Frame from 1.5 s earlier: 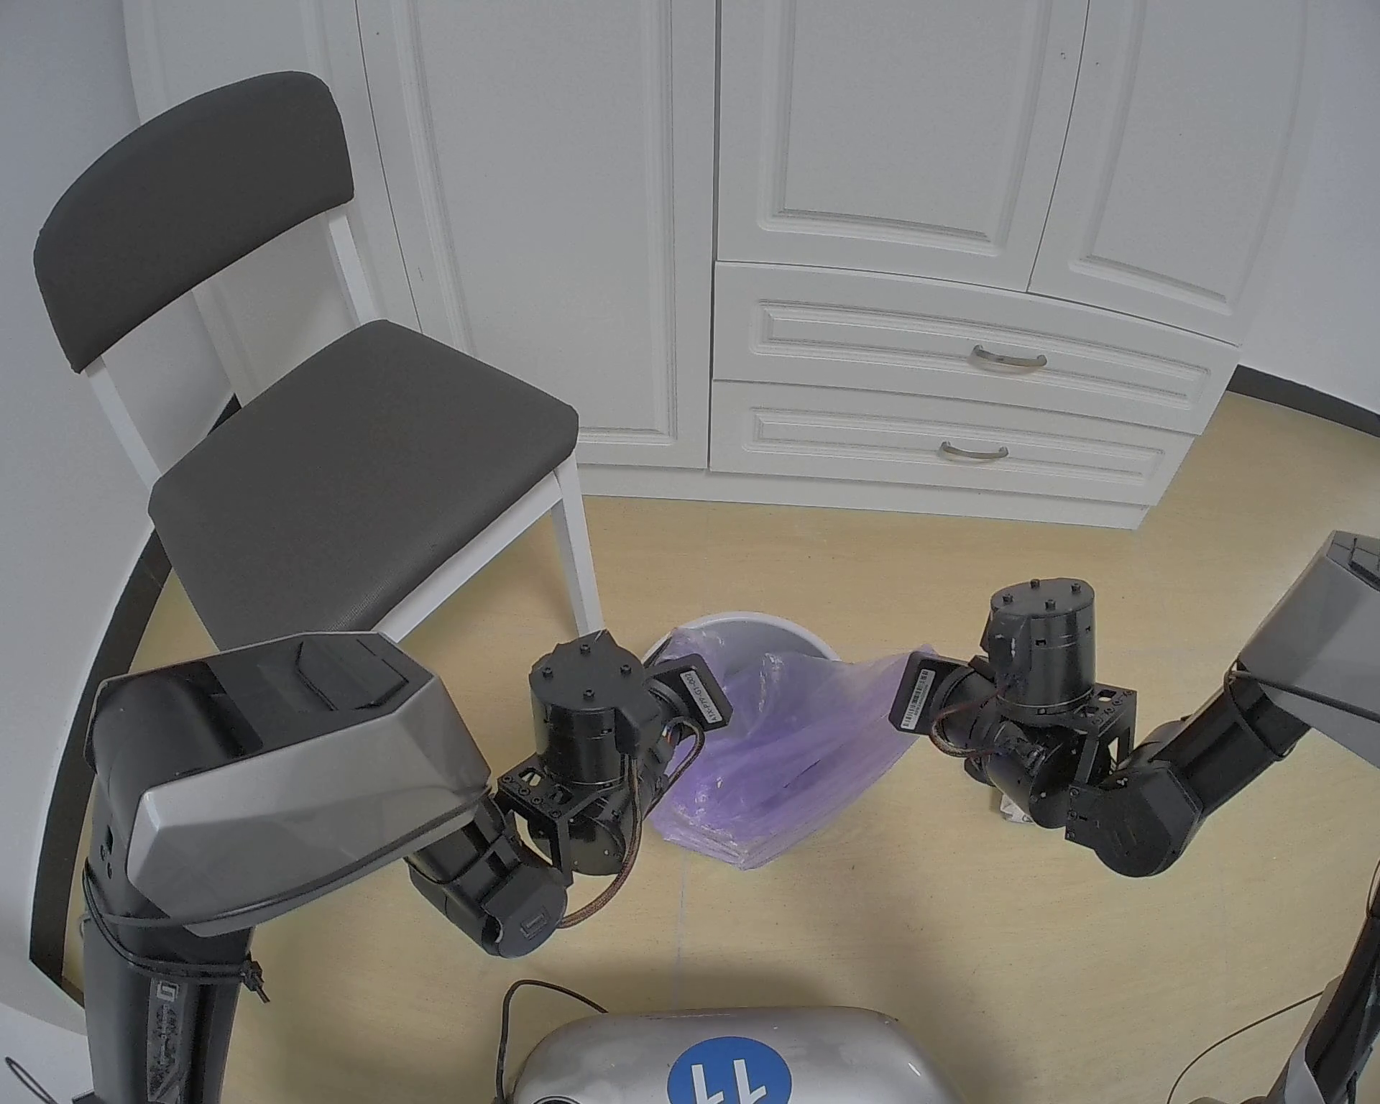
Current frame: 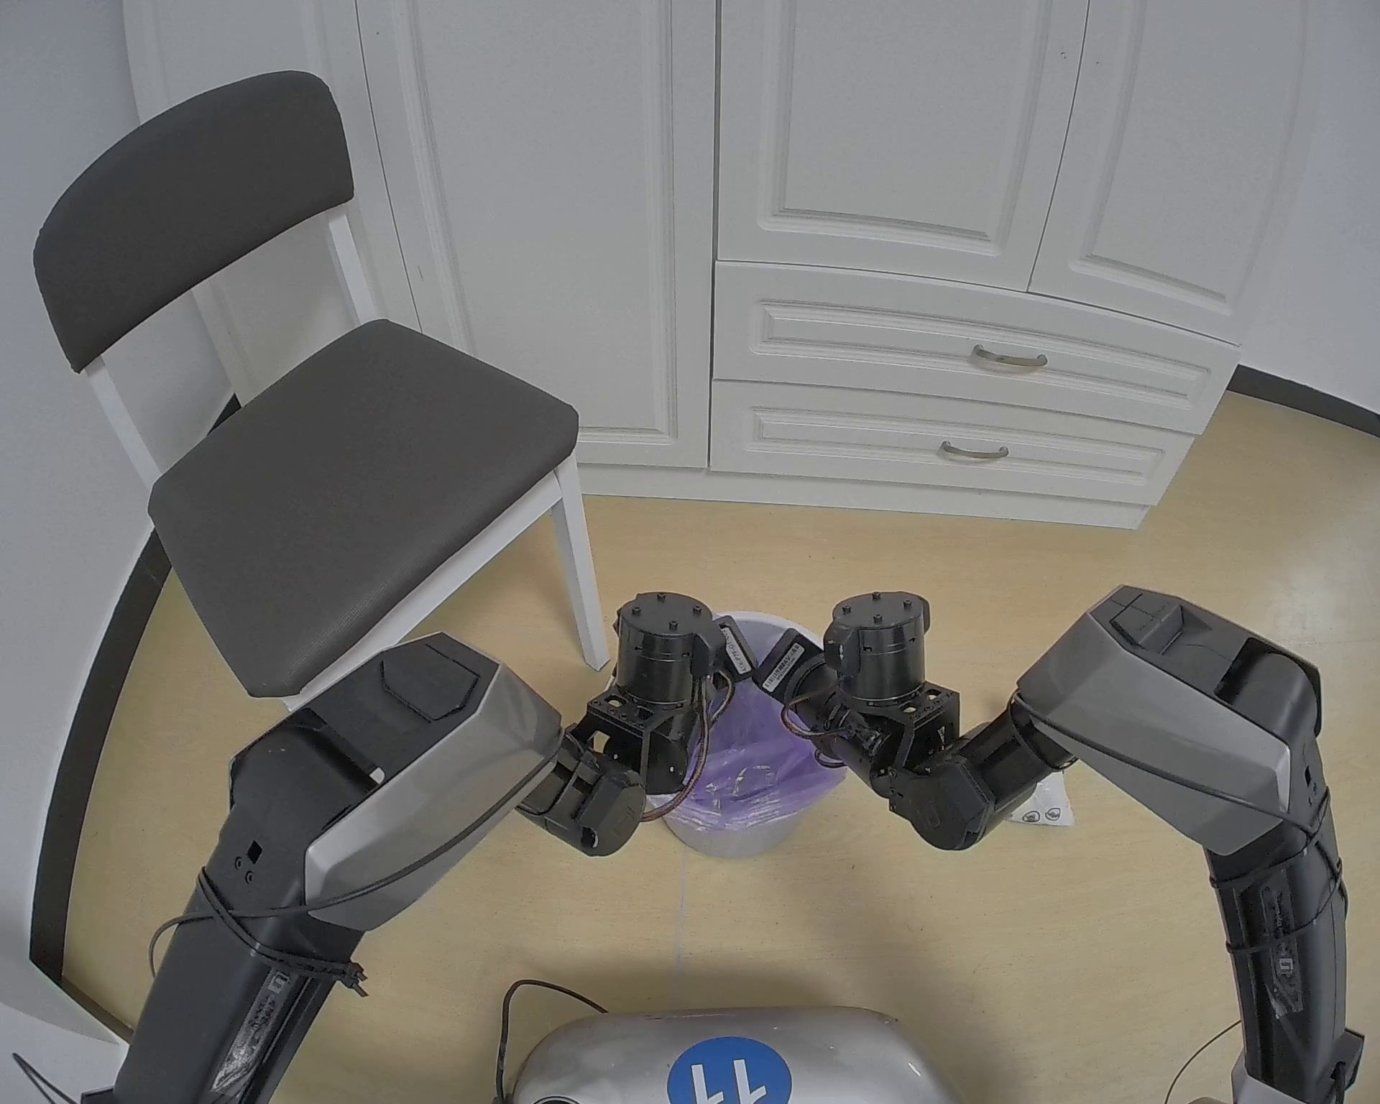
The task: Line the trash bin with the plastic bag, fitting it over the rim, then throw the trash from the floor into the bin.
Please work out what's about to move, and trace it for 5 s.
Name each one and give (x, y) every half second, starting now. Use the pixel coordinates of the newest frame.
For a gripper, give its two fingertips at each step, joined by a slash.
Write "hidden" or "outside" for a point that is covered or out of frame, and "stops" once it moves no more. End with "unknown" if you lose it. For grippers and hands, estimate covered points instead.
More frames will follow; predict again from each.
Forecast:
purple plastic bag: (748, 729) (747, 729) (746, 729) (749, 726) (755, 730) (761, 749) (767, 768) (767, 765) (764, 756) (758, 749) (753, 740)
robot's left gripper: (698, 622)/(703, 620) (652, 617)/(657, 615) (597, 617)/(602, 615) (553, 640)/(558, 640) (528, 655)/(533, 655) (523, 706)/(528, 707) (526, 735)/(531, 736) (561, 714)/(566, 715) (561, 694)/(566, 694) (539, 698)/(544, 699) (529, 697)/(534, 697)
robot's right gripper: (778, 652)/(782, 655) (812, 640)/(815, 643) (890, 633)/(894, 634) (966, 664)/(970, 663) (972, 705)/(977, 703) (985, 745)/(990, 743) (992, 768)/(996, 765) (963, 740)/(967, 738) stops

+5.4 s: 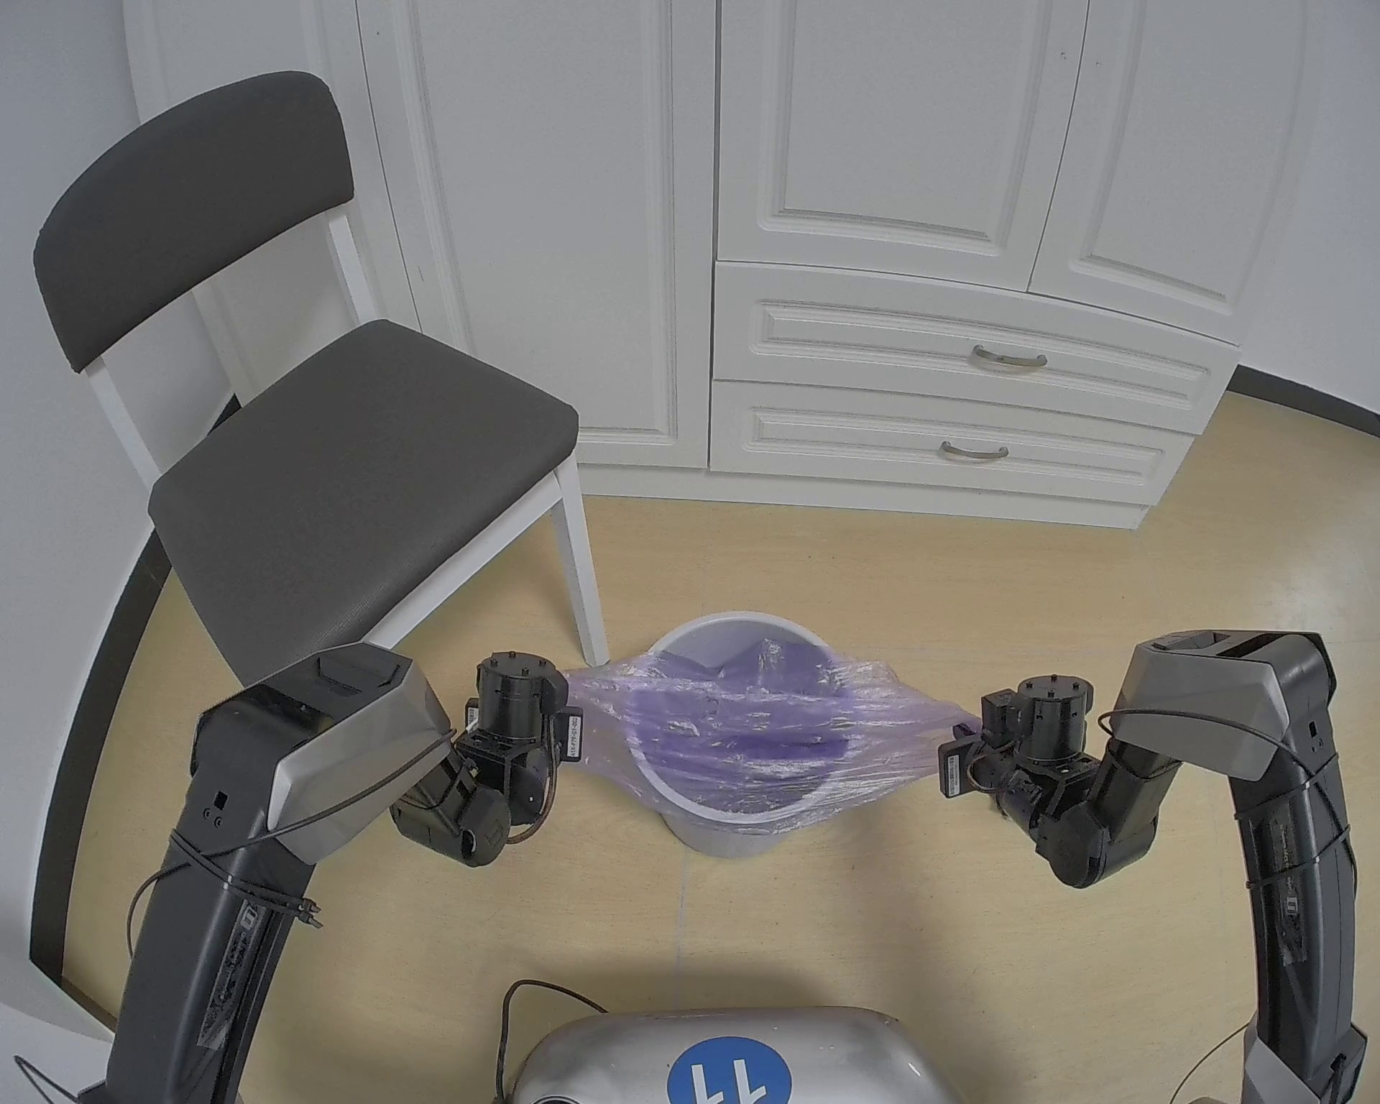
robot's right gripper: (959, 728)/(963, 726) (952, 732)/(956, 731) (962, 728)/(966, 727) (966, 732)/(970, 731) (946, 735)/(993, 721) (926, 775)/(1001, 740) (955, 763)/(1012, 730) (972, 745)/(1022, 722) (978, 737)/(1016, 729) (1010, 746)/(1030, 740) (984, 734)/(1023, 721)

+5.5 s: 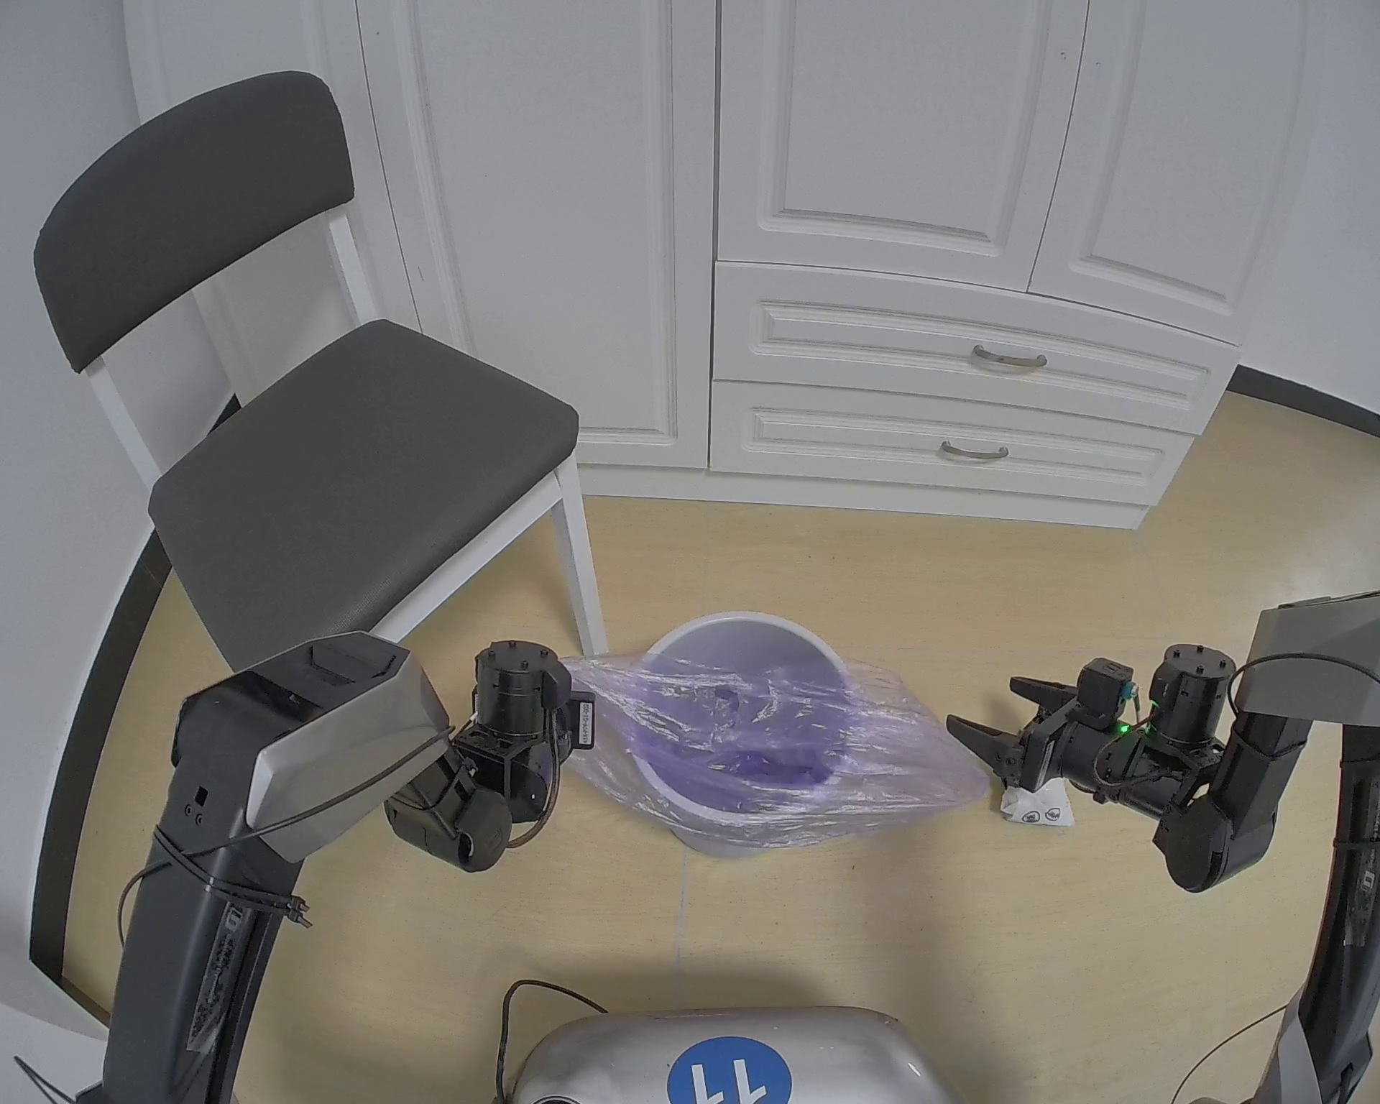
purple plastic bag: (763, 750) (760, 757) (751, 759) (746, 760) (745, 760) (744, 761) (742, 761) (740, 759) (742, 741) (746, 715) (748, 705)
robot's left gripper: (543, 679)/(548, 679) (564, 682)/(569, 682) (521, 703)/(613, 716) (513, 705)/(606, 723) (517, 704)/(610, 727) (513, 702)/(607, 729) (511, 700)/(605, 728) (510, 700)/(603, 726) stops
robot's right gripper: (954, 723)/(1014, 686) (928, 699)/(1007, 656) (891, 708)/(978, 660) (820, 722)/(915, 659) (785, 730)/(855, 642) (787, 757)/(834, 661) (794, 758)/(840, 669) (809, 731)/(832, 690) (808, 643)/(811, 639) (793, 567)/(797, 565) (778, 532)/(783, 531)

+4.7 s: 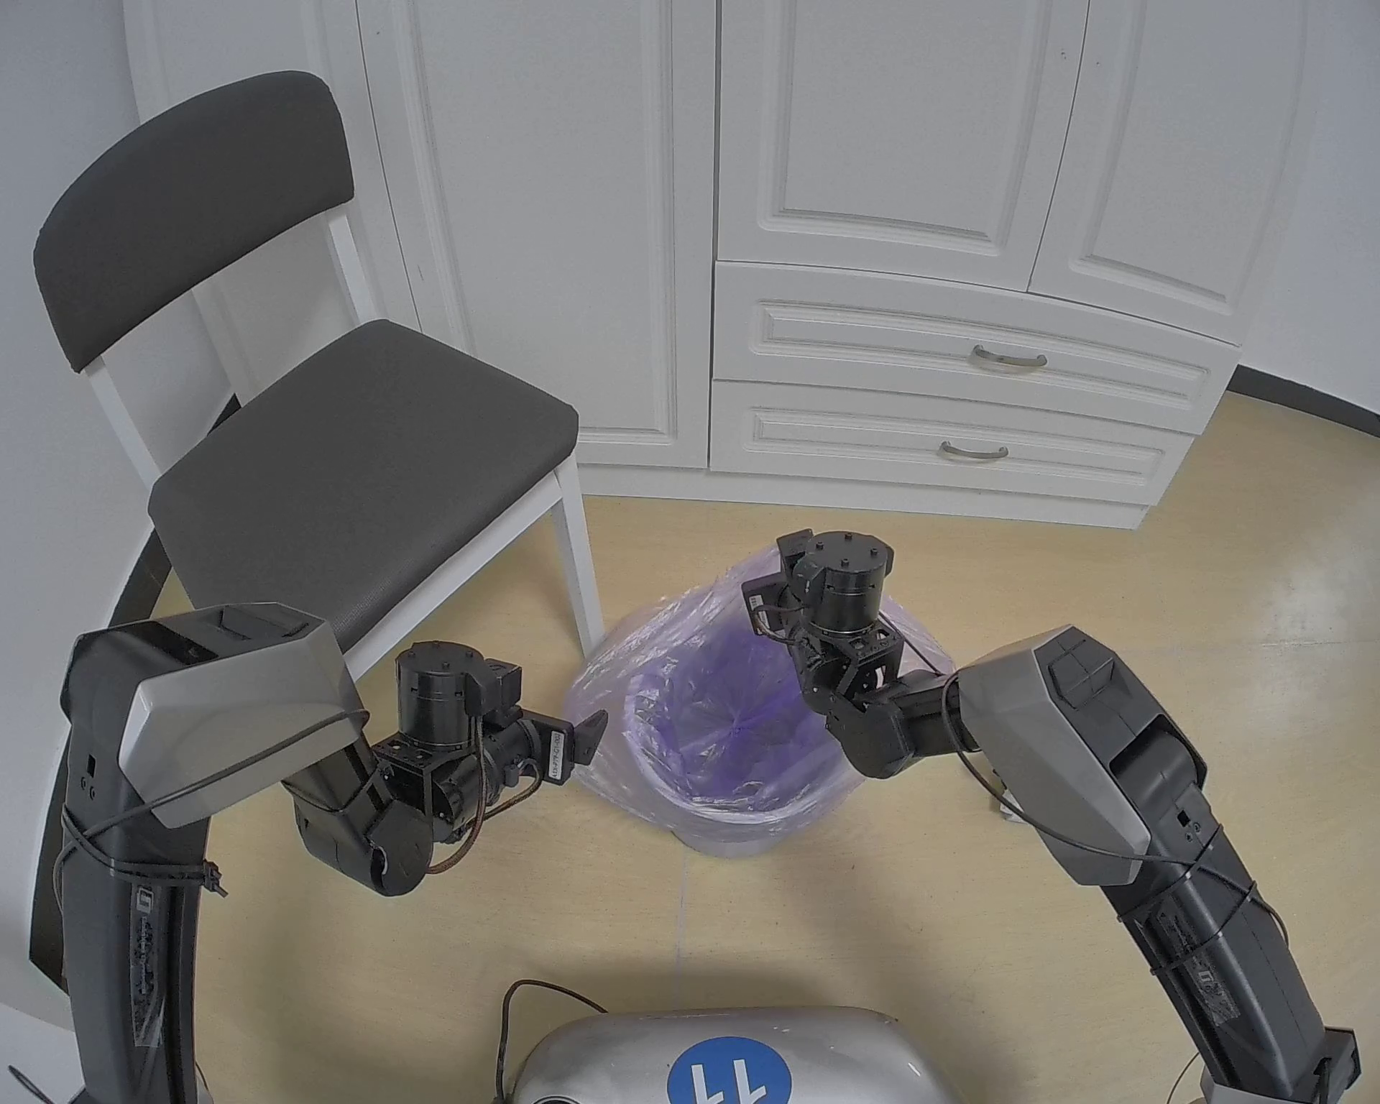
robot's left gripper: (505, 689)/(599, 714) (509, 692)/(602, 718) (511, 695)/(604, 721) (530, 691)/(624, 716) (561, 689)/(655, 697) (536, 681)/(631, 679) (505, 660)/(597, 652) (502, 656)/(594, 646) (551, 659)/(647, 659) stops
robot's right gripper: (789, 548)/(794, 546) (757, 528)/(777, 525) (708, 562)/(804, 536) (770, 688)/(863, 648) (814, 671)/(908, 676) (835, 653)/(923, 671) (848, 655)/(933, 674) (858, 642)/(940, 665) (880, 652)/(956, 676) (887, 724)/(966, 736) (889, 745)/(972, 743)

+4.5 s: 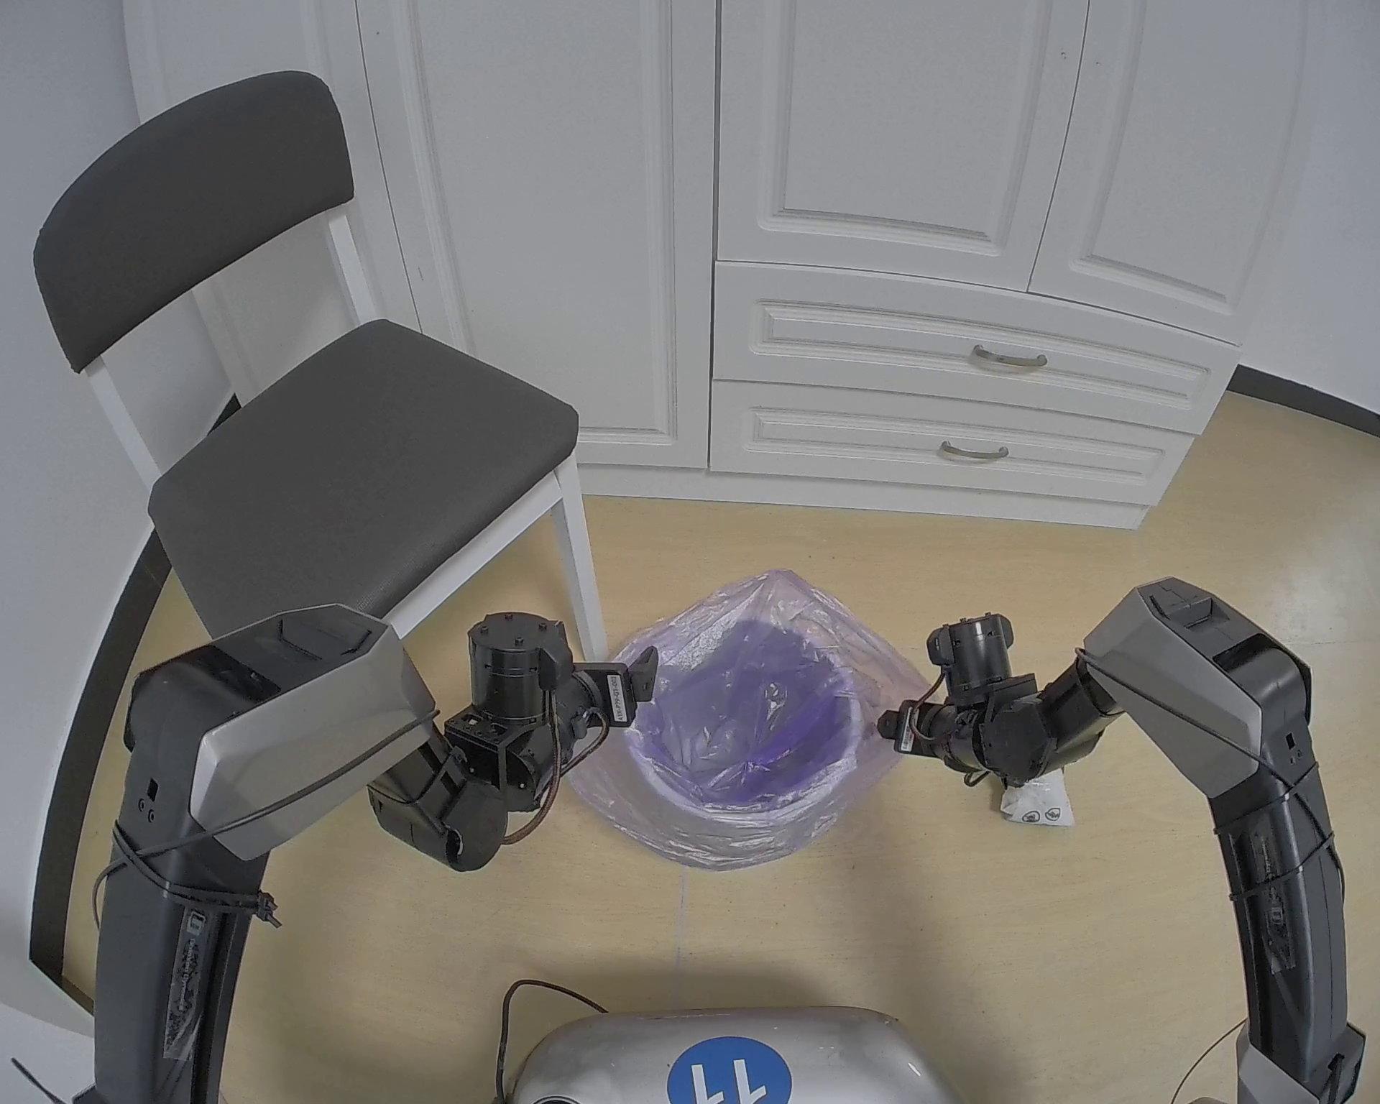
robot's left gripper: (552, 652)/(648, 651) (551, 655)/(646, 655) (548, 655)/(643, 654) (550, 653)/(643, 652) (543, 655)/(635, 652) (511, 673)/(598, 667) (517, 687)/(600, 684) (516, 712)/(597, 714) (509, 707)/(590, 703) (476, 729)/(565, 727) (450, 739)/(543, 737)
robot's right gripper: (887, 724)/(966, 736) (889, 745)/(972, 743) (869, 673)/(952, 679) (880, 633)/(955, 654) (877, 658)/(950, 679) (872, 657)/(946, 678) (873, 683)/(947, 702) (878, 701)/(951, 721) (887, 689)/(960, 712) (910, 741)/(988, 739) (888, 785)/(963, 774)

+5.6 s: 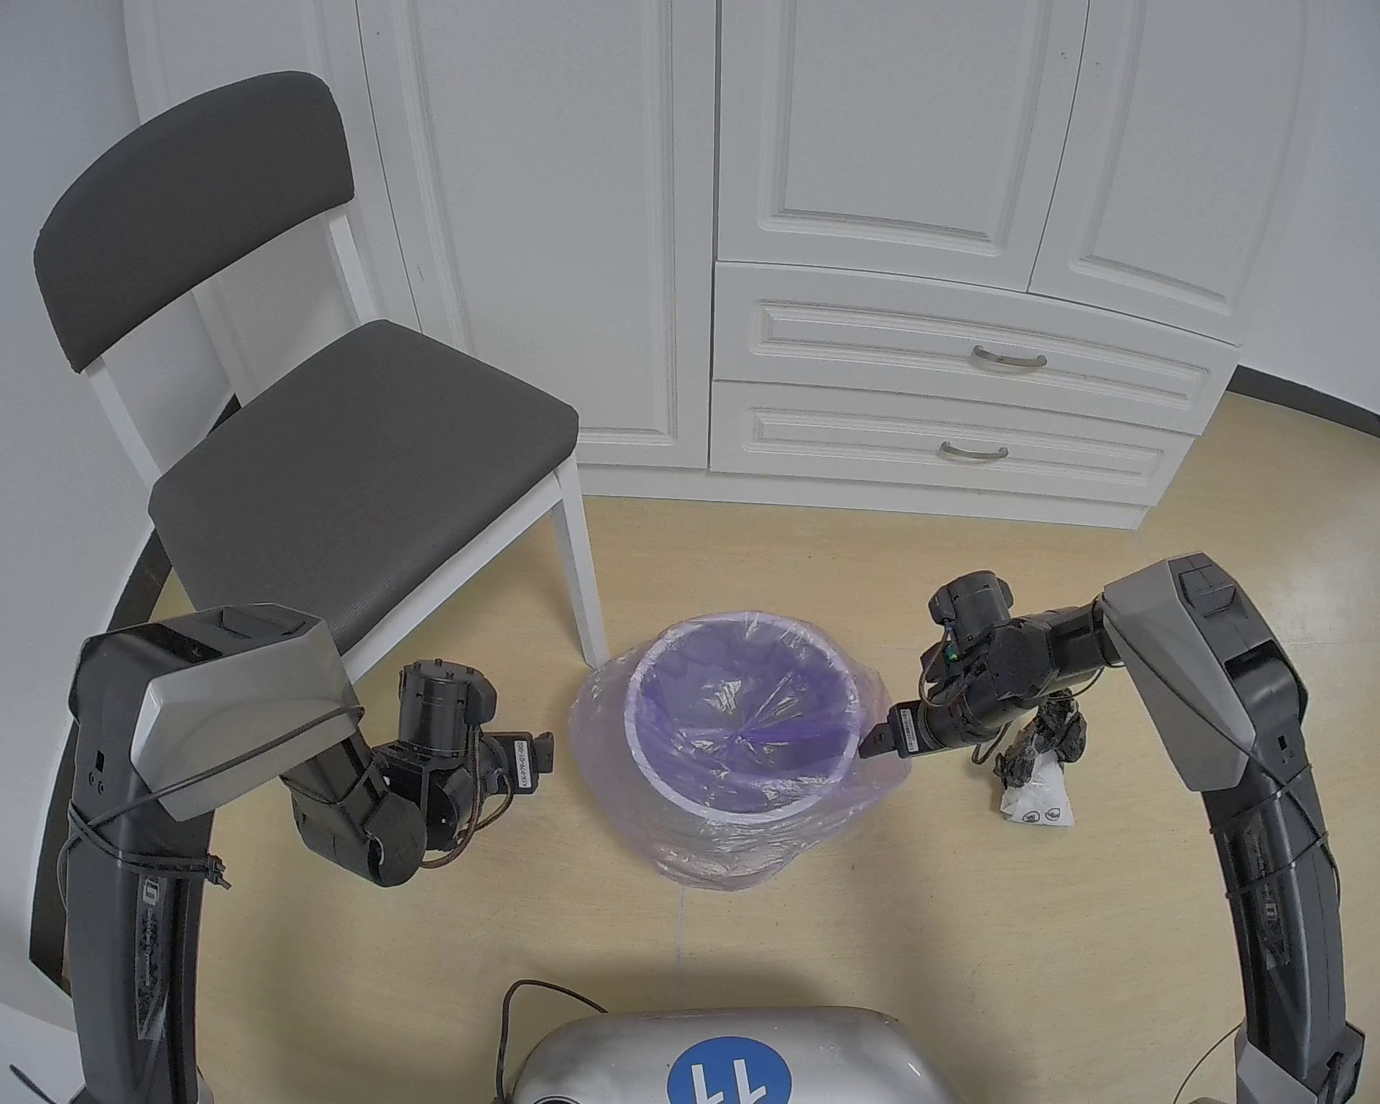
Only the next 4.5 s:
robot's left gripper: (452, 737)/(544, 737) (460, 743)/(552, 742) (478, 748)/(569, 748) (521, 773)/(608, 787) (511, 717)/(589, 739) (520, 737)/(594, 760) (520, 718)/(594, 739) (494, 701)/(572, 713) (488, 736)/(573, 755) (462, 706)/(564, 722)
robot's right gripper: (867, 755)/(942, 742) (885, 742)/(956, 731) (876, 689)/(943, 705) (887, 673)/(954, 693) (887, 675)/(954, 692) (881, 688)/(948, 700) (873, 726)/(941, 732) (871, 715)/(939, 723) (915, 682)/(983, 694) (839, 648)/(927, 645)

